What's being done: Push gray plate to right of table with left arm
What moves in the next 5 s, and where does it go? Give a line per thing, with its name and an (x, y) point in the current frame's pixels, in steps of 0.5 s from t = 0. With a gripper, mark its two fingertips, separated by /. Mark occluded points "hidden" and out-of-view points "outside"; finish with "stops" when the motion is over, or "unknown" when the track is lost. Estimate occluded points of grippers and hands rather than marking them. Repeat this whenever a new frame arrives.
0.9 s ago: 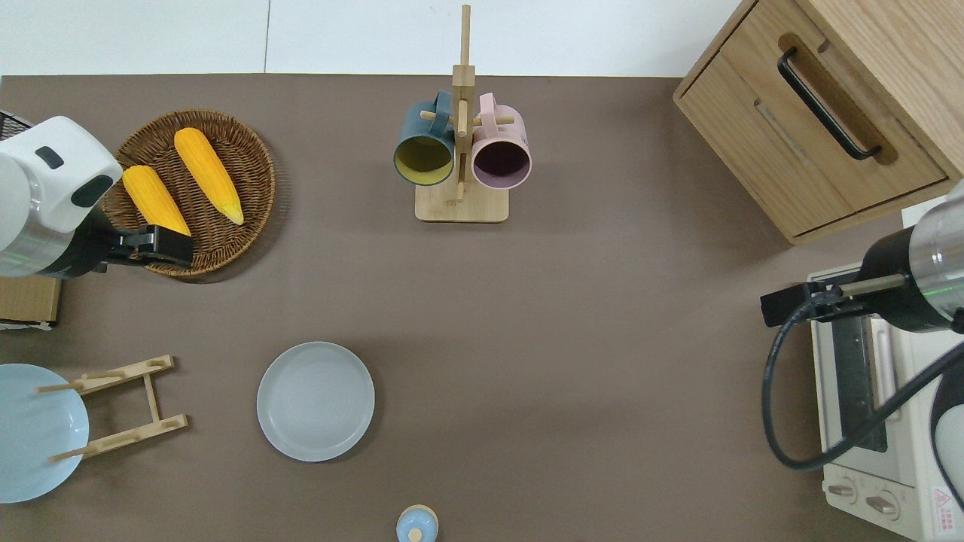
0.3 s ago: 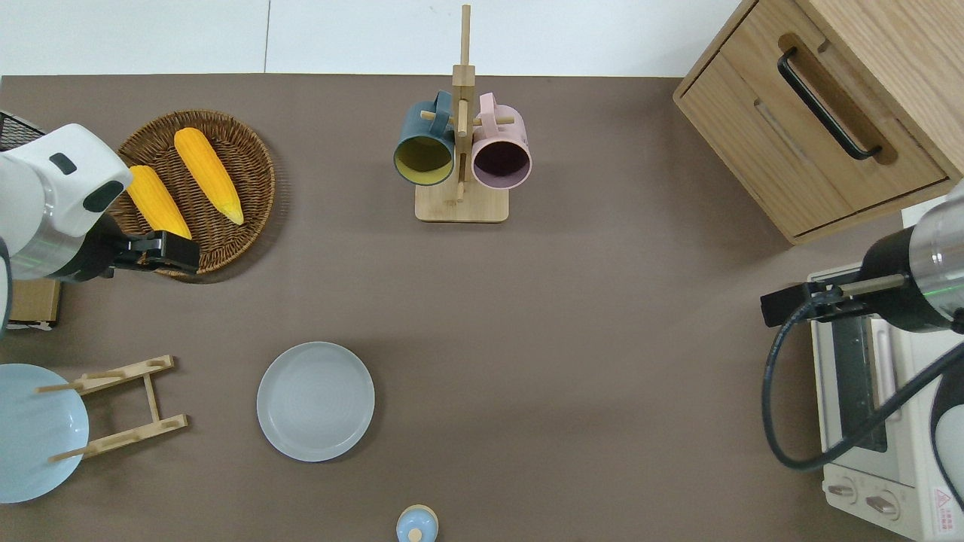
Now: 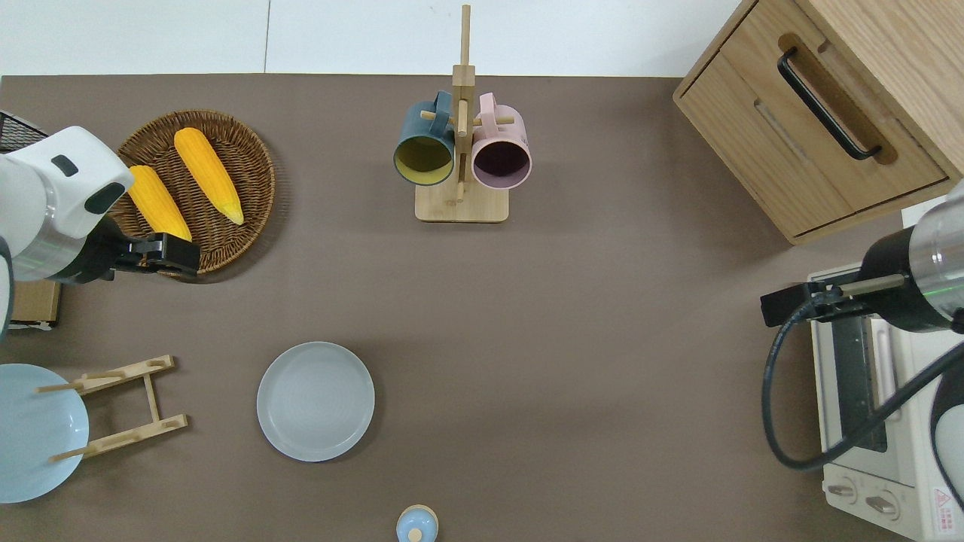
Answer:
gray plate: (316, 400) (316, 400) (316, 400) (316, 400) (316, 400) (316, 400) (316, 400) (316, 400) (317, 400) (320, 400) (351, 400)
robot's left gripper: (191, 270)/(115, 274) (202, 287)/(128, 290) (219, 302)/(149, 304) (239, 323)/(173, 325) (262, 339)/(201, 339) (272, 369)/(214, 366) (281, 388)/(225, 384) (283, 393)/(230, 389) (274, 395)/(261, 394) (270, 394)/(267, 393) (301, 398)/(299, 397)

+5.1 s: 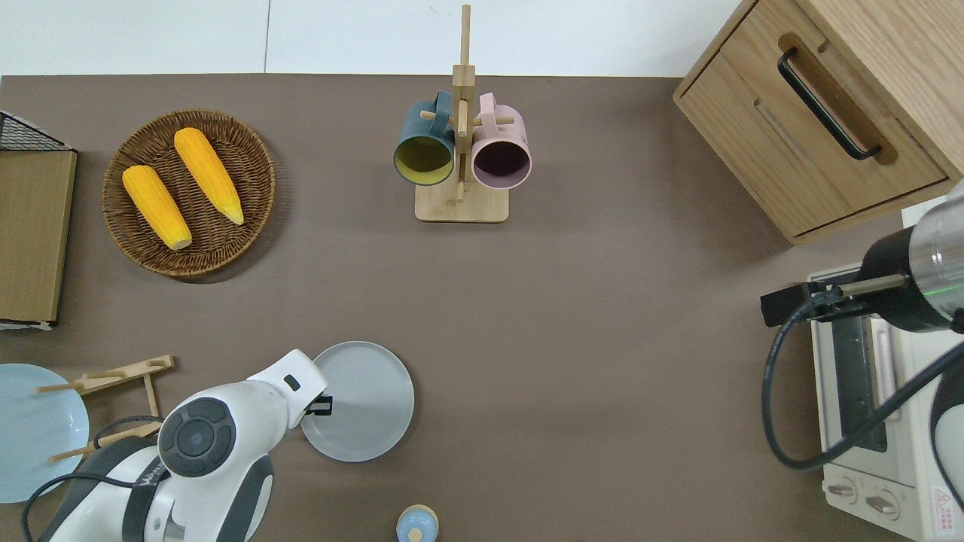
gray plate: (356, 400) (388, 403) (439, 397) (491, 390) (532, 385) (550, 383) (562, 378) stops
robot's left gripper: (306, 398)/(304, 398) (336, 403)/(334, 403) (385, 403)/(383, 403) (438, 400)/(436, 400) (480, 397)/(479, 398) (499, 396)/(497, 397) (525, 388)/(492, 398) (526, 374)/(474, 390) (486, 339)/(429, 354) (418, 324)/(352, 335) (309, 290)/(234, 295)

